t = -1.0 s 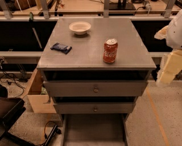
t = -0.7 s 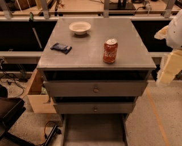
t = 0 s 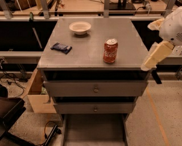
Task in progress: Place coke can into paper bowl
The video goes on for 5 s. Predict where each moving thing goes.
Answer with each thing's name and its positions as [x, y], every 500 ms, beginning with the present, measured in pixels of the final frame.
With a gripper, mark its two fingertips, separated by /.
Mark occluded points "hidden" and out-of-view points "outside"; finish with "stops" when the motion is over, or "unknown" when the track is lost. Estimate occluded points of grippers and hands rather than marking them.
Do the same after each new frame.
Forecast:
red coke can: [110, 51] [110, 51] [110, 51] [110, 51] [110, 51] [110, 51] [110, 51] [110, 51] [109, 52] [106, 48] [100, 37]
robot gripper: [144, 69]/[149, 27] [130, 57]/[142, 22] [124, 54]/[138, 23] [119, 55]/[135, 27] [113, 58]/[131, 34] [109, 60]/[127, 39] [105, 57]/[119, 41] [102, 53]/[112, 43] [102, 52]/[109, 43] [100, 49]/[107, 40] [94, 37]/[101, 29]

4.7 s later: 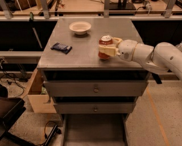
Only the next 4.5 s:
red coke can: [105, 47] [98, 31] [91, 21] [85, 13] [82, 7] [79, 5] [78, 8] [78, 12] [78, 15] [78, 17]
robot gripper: [99, 48]/[106, 39] [92, 31]/[99, 24] [84, 20]/[91, 15] [79, 10]/[86, 7] [76, 4]/[83, 2] [73, 2]/[80, 0] [72, 6]/[78, 3] [71, 10]/[78, 7] [72, 14]/[78, 11] [72, 16]/[78, 13]

